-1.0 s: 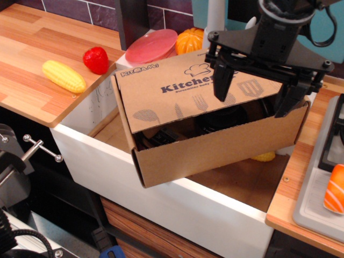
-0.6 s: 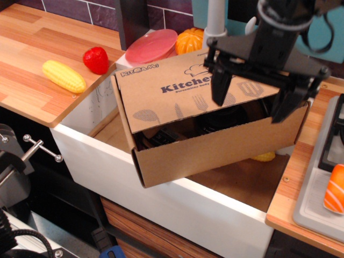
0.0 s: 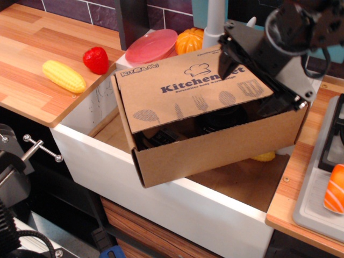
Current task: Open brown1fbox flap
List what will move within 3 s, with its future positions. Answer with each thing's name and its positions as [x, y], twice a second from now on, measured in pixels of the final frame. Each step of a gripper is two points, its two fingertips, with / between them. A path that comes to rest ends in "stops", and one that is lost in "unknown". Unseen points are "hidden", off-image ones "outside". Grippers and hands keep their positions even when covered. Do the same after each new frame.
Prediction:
brown cardboard box flap: [197, 83] [197, 83] [197, 83] [197, 77] [197, 71] [196, 61] [185, 33]
black robot gripper: [222, 80]/[258, 114] [221, 95]/[254, 130] [217, 99]/[246, 136] [215, 77]/[241, 116] [212, 55]/[236, 96] [210, 37]/[232, 81] outside

